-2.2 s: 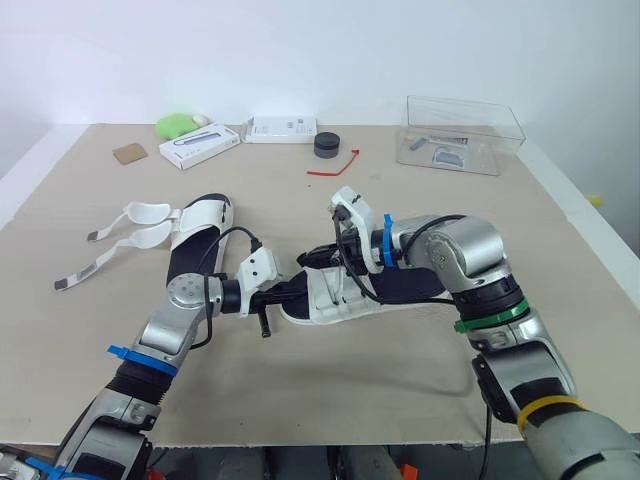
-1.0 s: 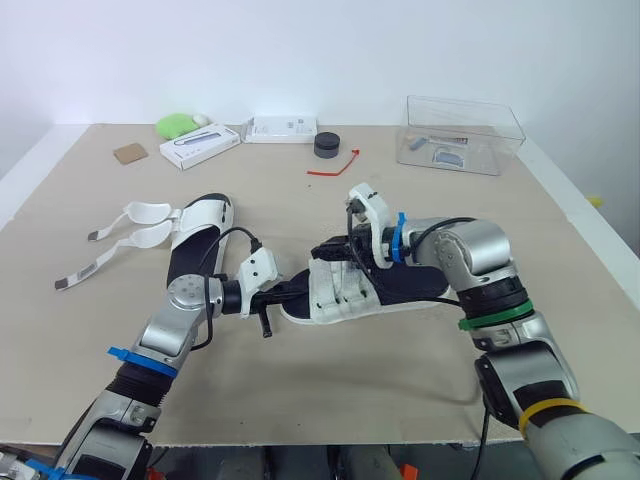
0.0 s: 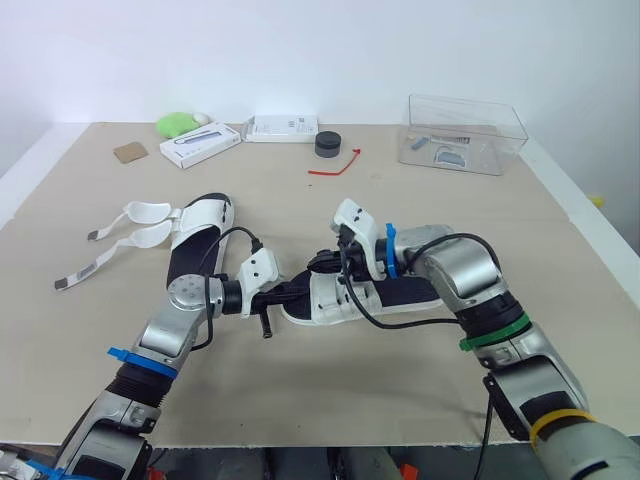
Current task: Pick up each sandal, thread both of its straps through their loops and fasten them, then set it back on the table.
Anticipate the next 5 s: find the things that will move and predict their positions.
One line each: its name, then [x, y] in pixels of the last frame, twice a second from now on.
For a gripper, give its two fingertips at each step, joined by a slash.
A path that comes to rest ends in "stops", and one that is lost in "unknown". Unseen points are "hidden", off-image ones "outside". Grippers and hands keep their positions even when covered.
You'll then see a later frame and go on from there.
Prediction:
white and black sandal: [365, 287] [365, 287] [361, 286] [355, 272] [404, 231] [425, 232] [423, 249] stops
left gripper: [308, 289]/[308, 294] [307, 275]/[313, 303] [304, 267]/[313, 316] [292, 280]/[298, 332] [293, 270]/[301, 321] [296, 266]/[306, 316] [300, 268]/[310, 318] [296, 261]/[310, 306] [269, 237]/[294, 269] [218, 226]/[251, 246] [192, 234]/[234, 235]
right gripper: [309, 261]/[306, 266] [358, 256]/[354, 278] [389, 253]/[385, 285] [364, 249]/[362, 266] [421, 220]/[416, 231] [441, 220]/[434, 230] [439, 231]/[424, 246] [416, 230]/[393, 259] [360, 217]/[345, 261] [333, 225]/[323, 268] [334, 216]/[322, 259]

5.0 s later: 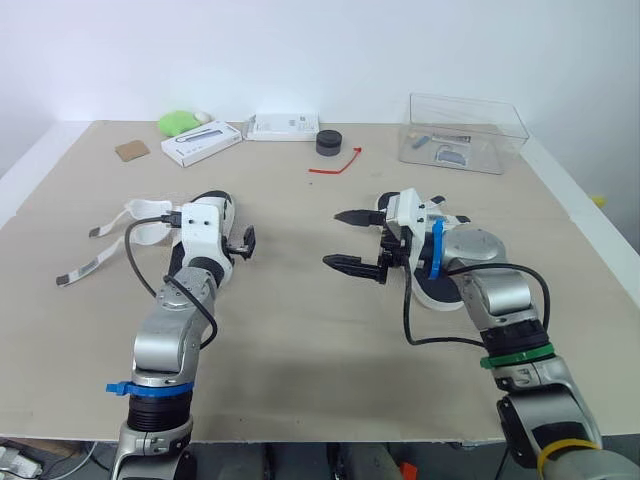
white and black sandal: [192, 246] [192, 246] [195, 244] [235, 277] [260, 297] [264, 299] [268, 300] stops
left gripper: [192, 234]/[234, 235] [194, 237]/[237, 238] [207, 226]/[225, 227] [249, 280]/[258, 287] [274, 313]/[278, 324] [275, 317]/[279, 328] [277, 321]/[280, 332] [263, 322]/[267, 350] [253, 308]/[259, 354] [259, 273]/[267, 320] [256, 252]/[271, 286]
right gripper: [334, 216]/[322, 259] [325, 208]/[312, 249] [322, 205]/[309, 247] [329, 211]/[318, 253] [334, 215]/[325, 258] [335, 217]/[326, 259] [337, 219]/[328, 261] [344, 232]/[336, 267] [343, 261]/[337, 281] [324, 298]/[323, 303] [324, 298]/[323, 303]

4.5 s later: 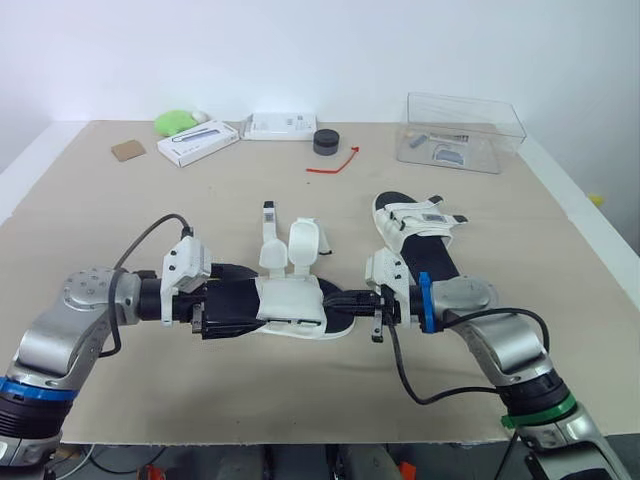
white and black sandal: [271, 299] [271, 299] [271, 299] [271, 299] [271, 299] [271, 299] [271, 299] [269, 286] [267, 286] stops
left gripper: [259, 274]/[267, 322] [257, 254]/[271, 288] [258, 244]/[275, 258] [267, 252]/[280, 238] [275, 252]/[287, 227] [278, 236]/[286, 221] [281, 225]/[283, 221] [275, 233]/[277, 237] [286, 248]/[294, 254] [291, 267]/[291, 275] [288, 283]/[286, 292]
right gripper: [324, 298]/[323, 303] [324, 298]/[323, 303] [324, 297]/[323, 302] [324, 296]/[323, 301] [323, 295]/[322, 300] [323, 295]/[322, 300] [324, 296]/[323, 301] [324, 298]/[323, 304] [315, 285]/[313, 289] [320, 289]/[319, 294] [321, 291]/[320, 296]

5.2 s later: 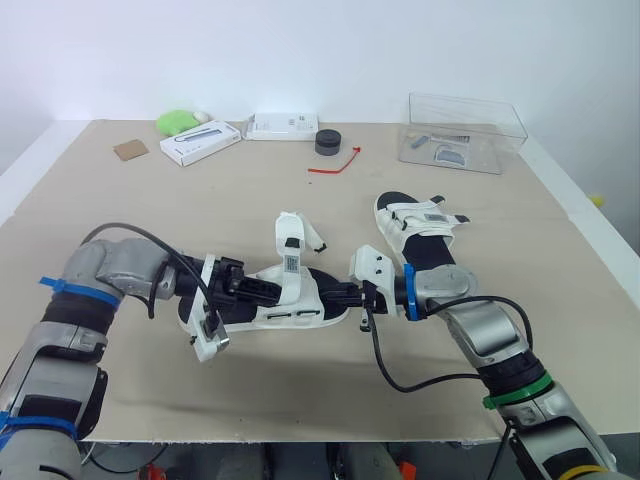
left gripper: [286, 291]/[283, 300] [284, 266]/[275, 297] [270, 241]/[274, 271] [270, 245]/[284, 262] [284, 284]/[299, 282] [292, 299]/[308, 300] [304, 297]/[316, 298] [303, 278]/[307, 279] [298, 257]/[297, 263] [295, 287]/[289, 303] [281, 281]/[280, 326]

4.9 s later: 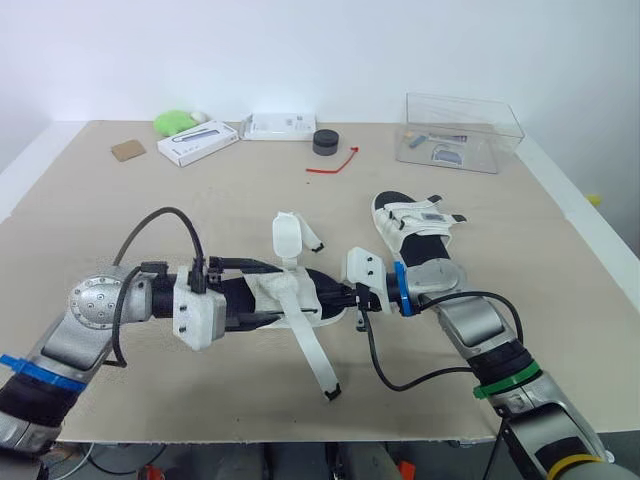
left gripper: [284, 270]/[281, 318] [268, 324]/[276, 359] [273, 349]/[286, 369] [294, 354]/[305, 358] [289, 329]/[297, 326] [267, 284]/[271, 281] [257, 274]/[260, 272] [250, 273]/[253, 271] [250, 272]/[253, 270] [254, 272]/[257, 269] [257, 273]/[261, 272]

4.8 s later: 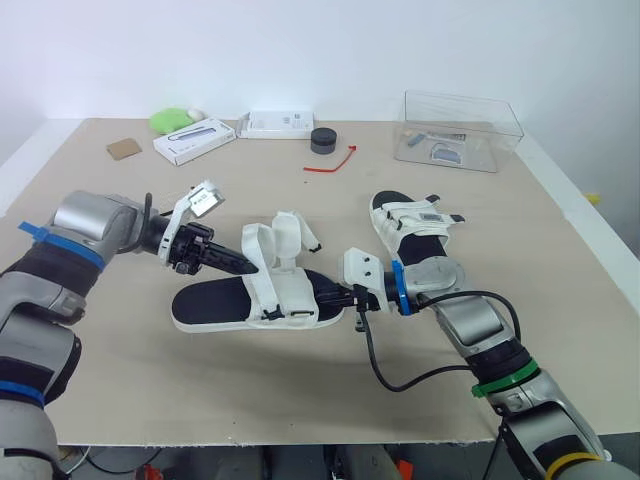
left gripper: [256, 271]/[259, 269] [259, 276]/[263, 277] [263, 282]/[267, 285] [268, 288]/[277, 289] [273, 295]/[286, 293] [261, 303]/[269, 309] [237, 316]/[241, 341] [250, 332]/[263, 365] [262, 347]/[271, 364] [274, 361]/[279, 363] [277, 386]/[280, 382]

